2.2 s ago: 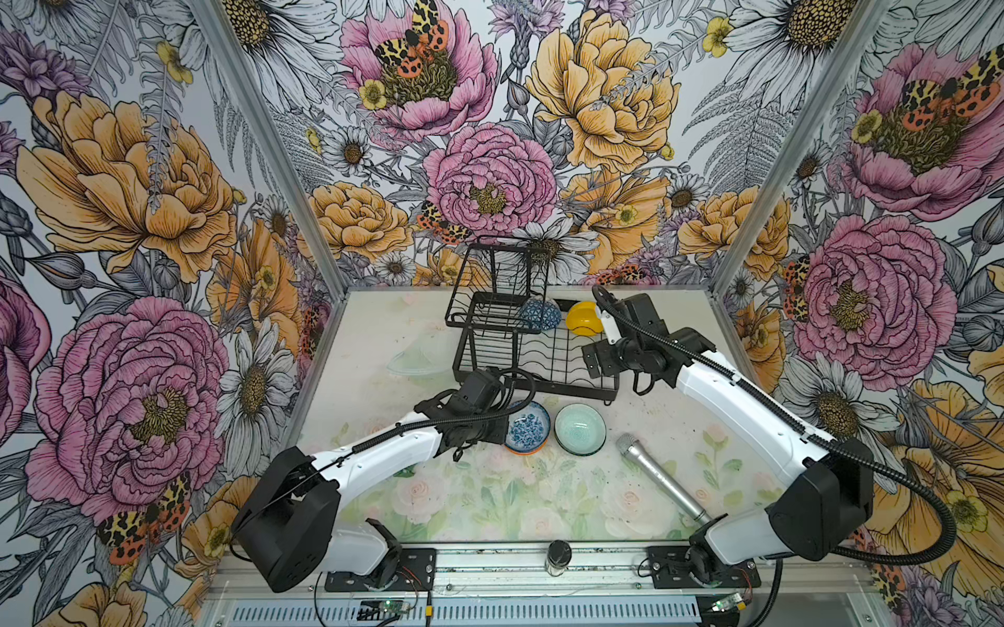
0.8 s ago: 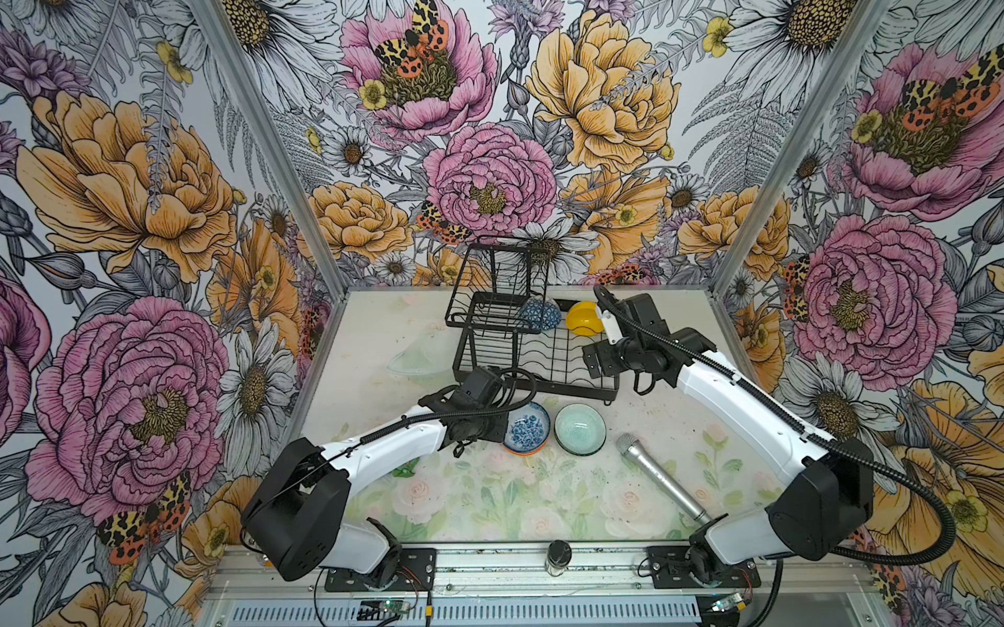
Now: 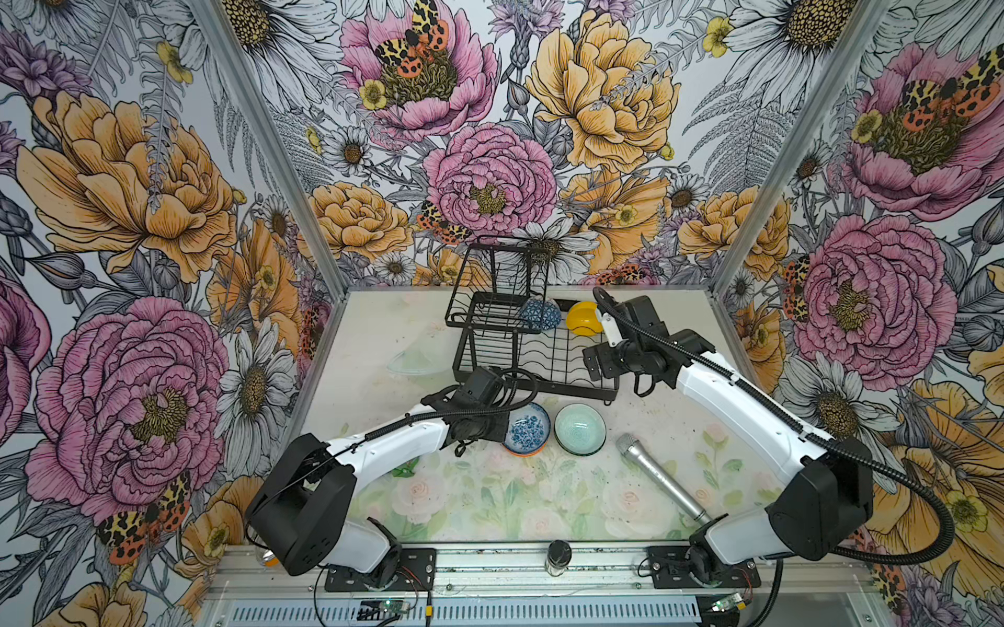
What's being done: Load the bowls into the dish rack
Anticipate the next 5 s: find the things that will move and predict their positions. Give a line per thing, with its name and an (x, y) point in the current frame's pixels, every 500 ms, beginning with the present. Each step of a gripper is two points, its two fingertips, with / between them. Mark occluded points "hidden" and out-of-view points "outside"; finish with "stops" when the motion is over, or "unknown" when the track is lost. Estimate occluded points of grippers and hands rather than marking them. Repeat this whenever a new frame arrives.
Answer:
blue floral bowl: (525, 428) (527, 428) (521, 429) (520, 431) (520, 433) (519, 432) (519, 421) (522, 393) (529, 373) stops
robot's left gripper: (499, 425)/(502, 426) (502, 422)/(503, 422) (496, 421)/(497, 421) (490, 422)/(500, 425) (496, 426)/(499, 427) (495, 426)/(497, 426) (494, 416)/(497, 416) (494, 385)/(497, 385) (503, 367)/(506, 367) stops
robot's right gripper: (586, 361)/(626, 348) (586, 361)/(626, 348) (586, 362)/(625, 349) (586, 362)/(625, 349) (586, 365)/(626, 352) (588, 364)/(627, 351) (589, 363)/(629, 350) (589, 350)/(629, 338) (553, 356)/(587, 344) (537, 369)/(563, 362) (542, 369)/(549, 367)

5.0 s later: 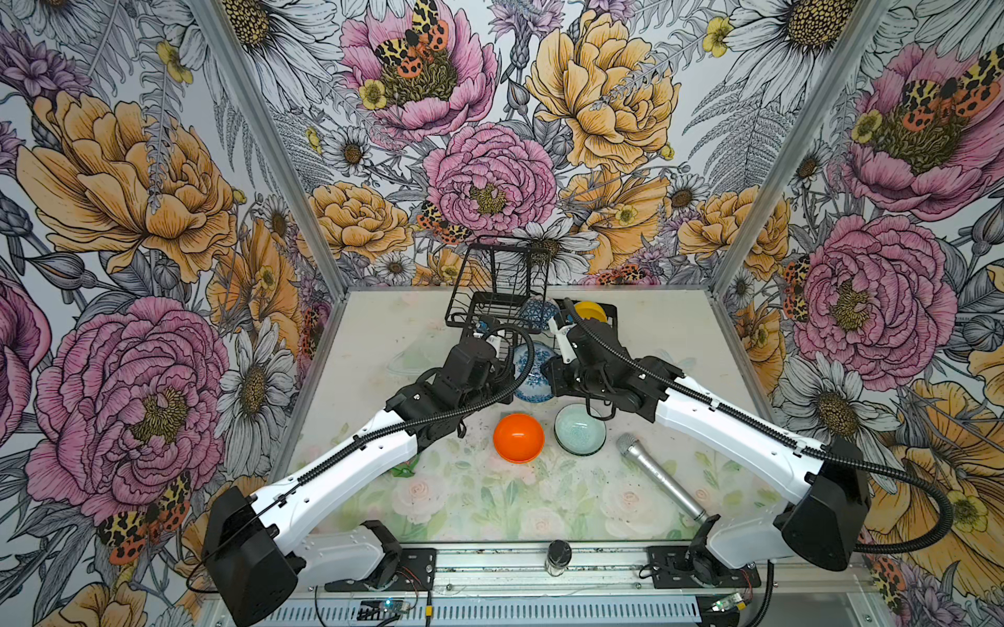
blue floral bowl: (532, 373) (546, 373) (573, 368) (583, 355) (568, 347) (555, 337) (547, 332) (542, 330) stops
robot's left gripper: (511, 366)/(513, 367) (497, 367)/(525, 373) (462, 367)/(504, 373) (468, 358)/(508, 368) stops
robot's right gripper: (542, 369)/(549, 367) (549, 376)/(556, 374) (588, 358)/(595, 354) (599, 338)/(604, 332) (579, 334)/(582, 329) (571, 320)/(574, 314) (561, 317)/(565, 312) (554, 318)/(557, 312) stops

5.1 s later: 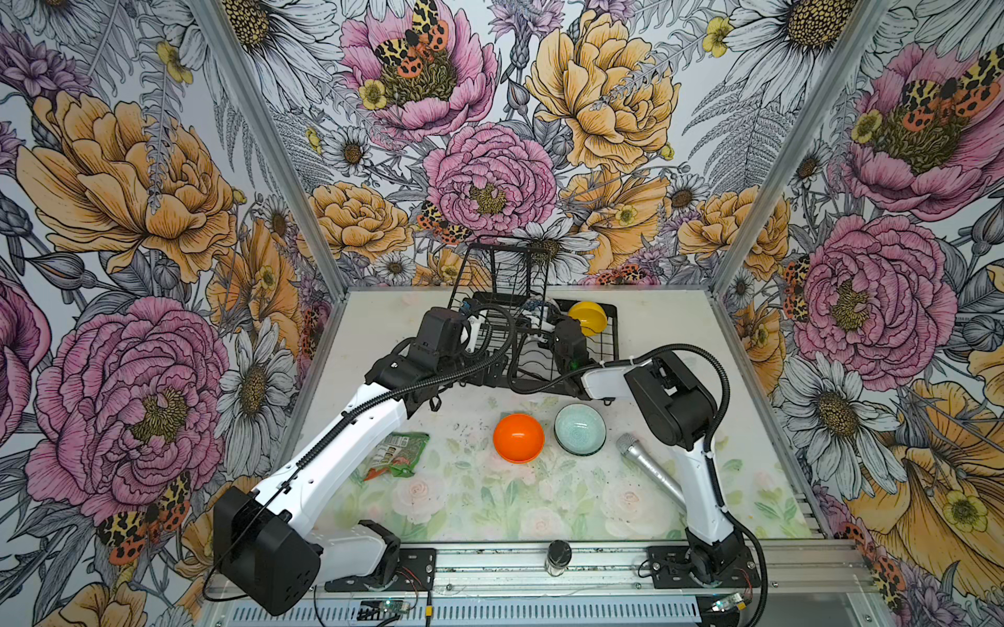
robot's left gripper: (467, 350)/(507, 361) (467, 350)/(506, 361) (467, 350)/(507, 361) (467, 352)/(506, 362) (466, 355)/(505, 366) (465, 357)/(504, 368) (466, 356)/(505, 367) (461, 364)/(500, 374) (455, 379)/(494, 385) (460, 407)/(499, 413) (474, 426)/(513, 431)
robot's right gripper: (548, 312)/(551, 307) (546, 313)/(550, 308) (546, 318)/(550, 313) (544, 323)/(547, 318) (544, 326)/(552, 313) (553, 330)/(572, 303) (577, 347)/(601, 319) (589, 342)/(631, 324) (592, 356)/(637, 343) (583, 353)/(625, 343) (586, 352)/(626, 346)

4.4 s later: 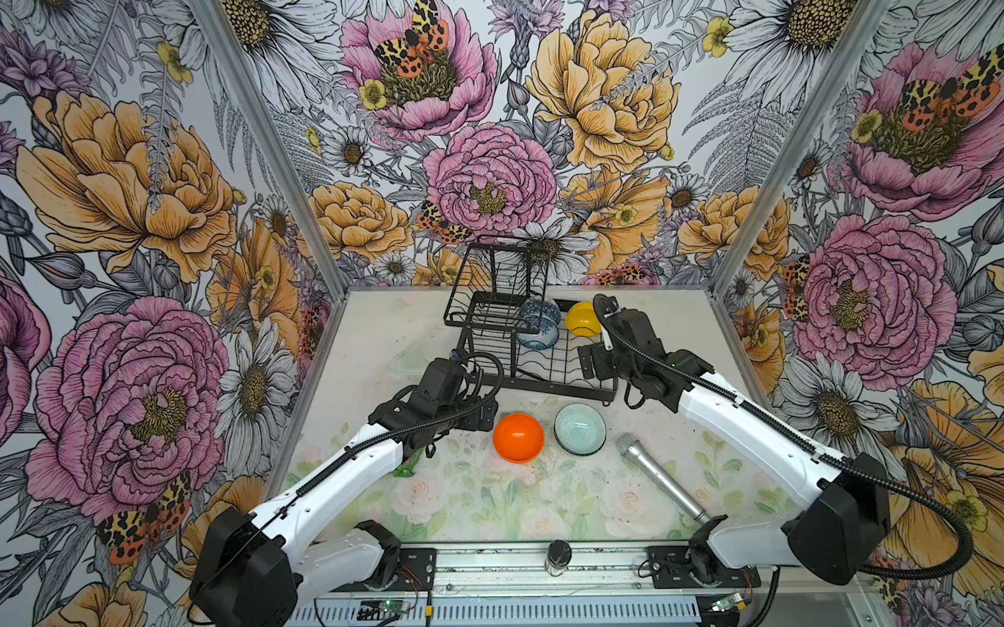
orange bowl: (519, 437) (519, 437) (519, 437) (519, 437) (519, 440) (513, 431) (509, 390) (518, 367) (531, 363) (540, 364) (545, 365)
robot's left gripper: (458, 403)/(497, 407) (473, 424)/(512, 430) (483, 433)/(509, 436) (488, 438)/(504, 440) (498, 436)/(501, 437) (492, 425)/(495, 425) (486, 382)/(489, 383) (495, 359)/(498, 360) (513, 352)/(516, 353) (521, 356)/(524, 357) (524, 355)/(526, 355)
robot's right gripper: (583, 353)/(626, 341) (586, 352)/(627, 346) (585, 353)/(626, 347) (584, 354)/(625, 348) (584, 356)/(624, 349) (585, 355)/(625, 348) (580, 351)/(620, 342) (557, 357)/(595, 344) (543, 359)/(577, 351) (543, 356)/(567, 351) (548, 362)/(562, 359)

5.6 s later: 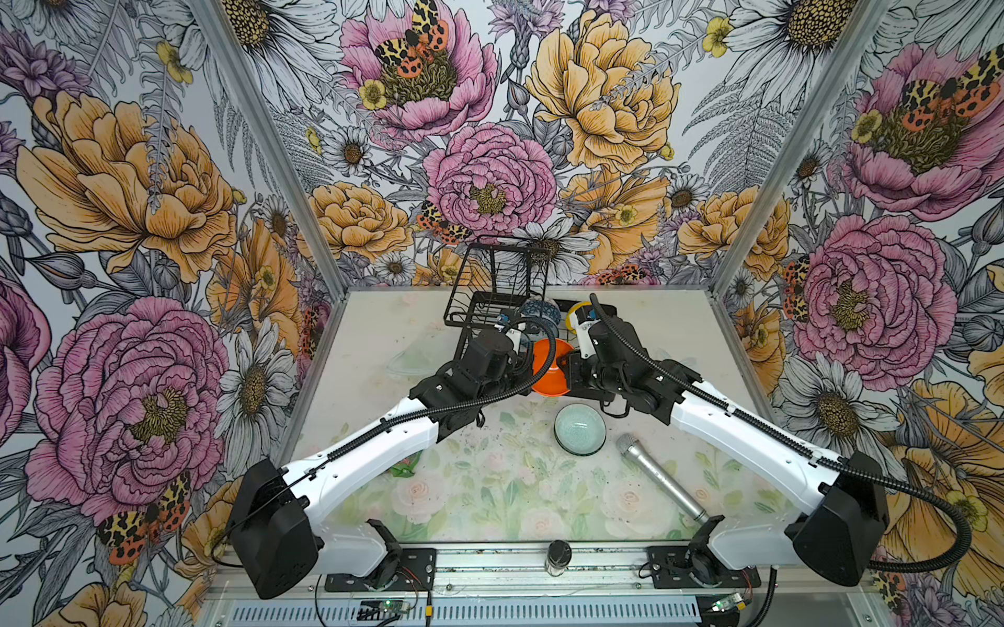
orange bowl: (551, 367) (566, 362) (595, 343) (602, 331) (593, 332) (589, 332) stops
robot's left gripper: (526, 356)/(534, 358) (504, 355)/(544, 367) (497, 356)/(535, 371) stops
robot's right gripper: (559, 360)/(566, 359) (576, 352)/(583, 349) (608, 328)/(615, 323) (613, 322)/(619, 317) (604, 324)/(608, 320) (596, 317)/(600, 313) (594, 319)/(597, 314) (592, 322)/(594, 317) stops

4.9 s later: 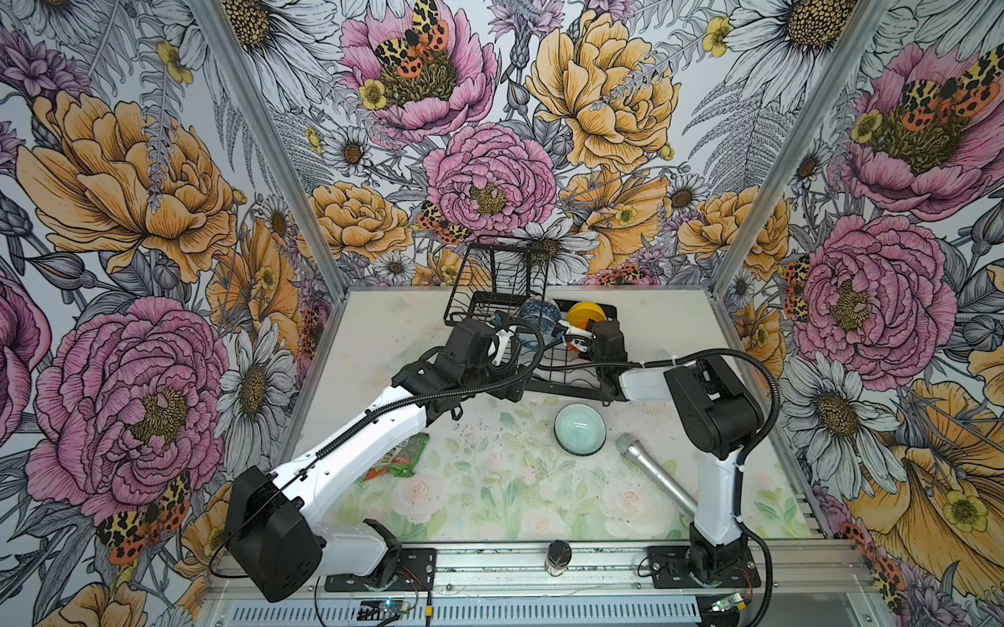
robot's left gripper: (492, 359)/(530, 375) (492, 359)/(530, 375) (492, 358)/(530, 374) (492, 360)/(530, 376) (490, 371)/(529, 384) (513, 396)/(553, 412) (532, 421)/(568, 436) (552, 426)/(570, 433) (552, 426)/(565, 431) (560, 425)/(562, 426) (556, 421)/(558, 422)
robot's right gripper: (589, 327)/(593, 320) (587, 335)/(599, 314) (594, 324)/(619, 296) (595, 337)/(627, 308) (601, 350)/(642, 330) (598, 367)/(638, 352) (601, 367)/(642, 354) (602, 369)/(643, 355) stops

